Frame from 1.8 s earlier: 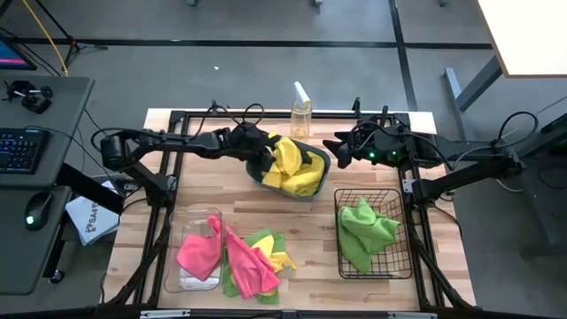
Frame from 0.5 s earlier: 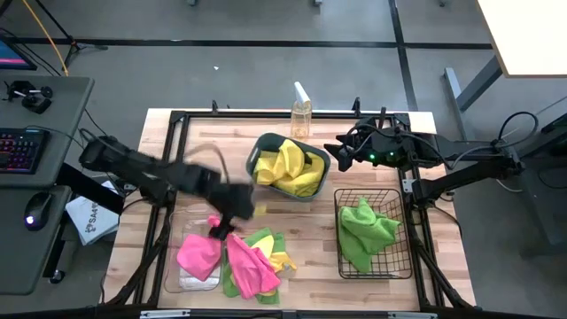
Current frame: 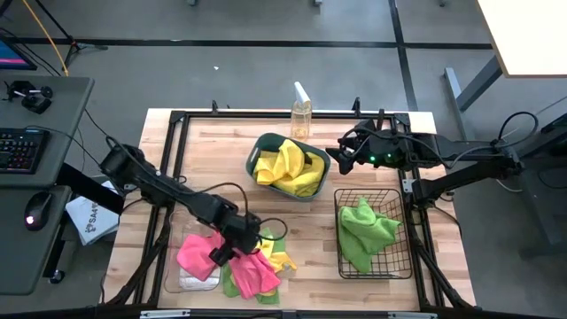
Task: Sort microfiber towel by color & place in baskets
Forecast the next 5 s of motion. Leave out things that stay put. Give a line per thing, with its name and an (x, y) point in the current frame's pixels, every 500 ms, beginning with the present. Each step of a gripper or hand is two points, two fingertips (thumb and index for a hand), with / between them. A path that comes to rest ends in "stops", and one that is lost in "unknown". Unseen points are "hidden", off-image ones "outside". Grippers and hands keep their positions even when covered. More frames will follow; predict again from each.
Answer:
pink microfiber towel: (251, 267) (251, 267) (251, 267) (252, 269) (255, 268) (251, 240) (225, 219) (194, 252) (201, 255) (209, 257) (201, 253)
robot's left gripper: (249, 244)/(239, 256) (246, 241)/(246, 242) (242, 223)/(241, 225) (257, 247)/(249, 259) (259, 252)/(255, 260) (257, 228)/(257, 228) (209, 195)/(209, 195) (166, 239)/(166, 239) (175, 238)/(175, 238) (205, 247)/(205, 247) (183, 227)/(183, 227)
robot's right gripper: (327, 150)/(338, 142) (328, 150)/(340, 142) (328, 149)/(340, 141) (330, 152)/(342, 143) (334, 156)/(345, 144) (334, 152)/(346, 142) stops

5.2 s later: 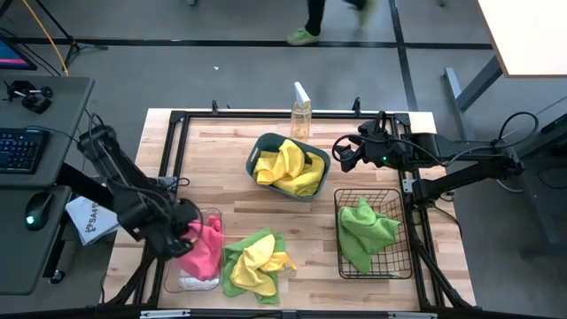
yellow microfiber towel: (259, 266) (259, 266) (259, 266) (259, 266) (259, 266) (259, 266) (259, 254) (260, 242) (280, 198) (294, 163) (285, 166)
robot's left gripper: (190, 225)/(190, 225) (203, 247)/(203, 247) (204, 256)/(204, 256) (196, 251)/(197, 260) (240, 234)/(240, 247) (251, 246)/(250, 258) (252, 244)/(252, 255) (262, 226)/(262, 226) (289, 129)/(289, 129) (293, 158)/(293, 158) (280, 154)/(280, 154)
robot's right gripper: (335, 147)/(348, 139) (335, 147)/(348, 139) (335, 147)/(348, 139) (335, 147)/(348, 139) (333, 148)/(347, 140) (328, 155)/(341, 146) (328, 155)/(341, 146) (327, 148)/(340, 139) (344, 129)/(355, 121) stops

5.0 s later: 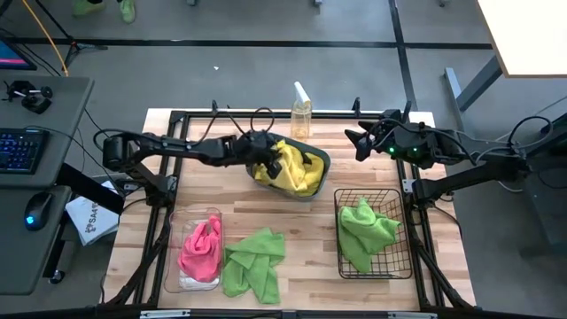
green microfiber towel: (253, 265) (253, 265) (253, 265) (253, 265) (253, 266) (264, 234) (269, 206) (271, 190) (280, 181) (322, 173) (373, 202)
robot's left gripper: (280, 154)/(280, 154) (282, 151)/(285, 155) (270, 157)/(273, 168) (254, 229)/(251, 243) (256, 235)/(256, 247) (270, 217)/(270, 217) (271, 170)/(271, 170) (278, 158)/(278, 158) (280, 151)/(280, 153) (228, 117)/(232, 129) (219, 124)/(223, 135)
robot's right gripper: (346, 131)/(358, 124) (345, 132)/(358, 125) (343, 142)/(354, 133) (336, 155)/(348, 145) (328, 159)/(341, 148) (320, 163)/(330, 151) (287, 191)/(289, 174) (267, 195)/(270, 176) (261, 187)/(263, 179) (312, 172)/(312, 172) (370, 205)/(370, 204)

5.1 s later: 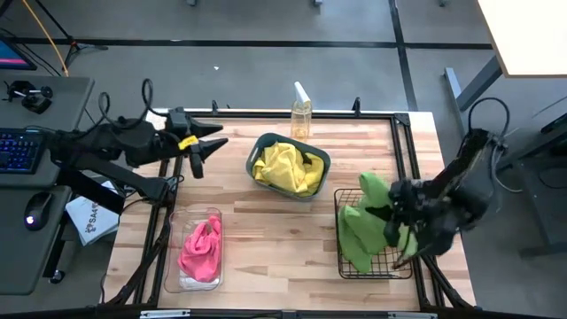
green microfiber towel: (383, 207) (373, 225) (371, 244) stops
robot's left gripper: (223, 127)/(227, 138) (228, 133)/(232, 143) (229, 136)/(233, 146) (230, 138)/(233, 148) (230, 138)/(233, 148) (230, 140)/(233, 150) (234, 153)/(234, 165) (242, 178)/(242, 179) (228, 173)/(228, 173) stops
robot's right gripper: (367, 207)/(367, 207) (362, 218)/(362, 218) (361, 239)/(362, 239) (365, 247)/(372, 241) (371, 229)/(378, 221) (365, 237)/(365, 237) (372, 212)/(372, 212) (364, 188)/(364, 188) (361, 178)/(361, 178) (363, 194)/(363, 194) (352, 175)/(352, 175)

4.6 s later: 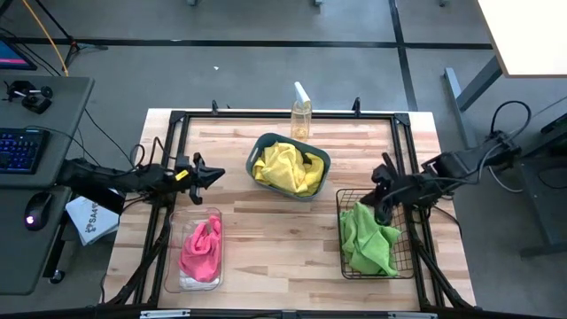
human hand: outside outside outside outside outside outside outside outside (7, 253)/(30, 240) (17, 224)/(38, 209) (18, 218)/(36, 203)
robot's right gripper: (361, 200)/(361, 200) (354, 171)/(354, 171) (359, 182)/(359, 182) stops

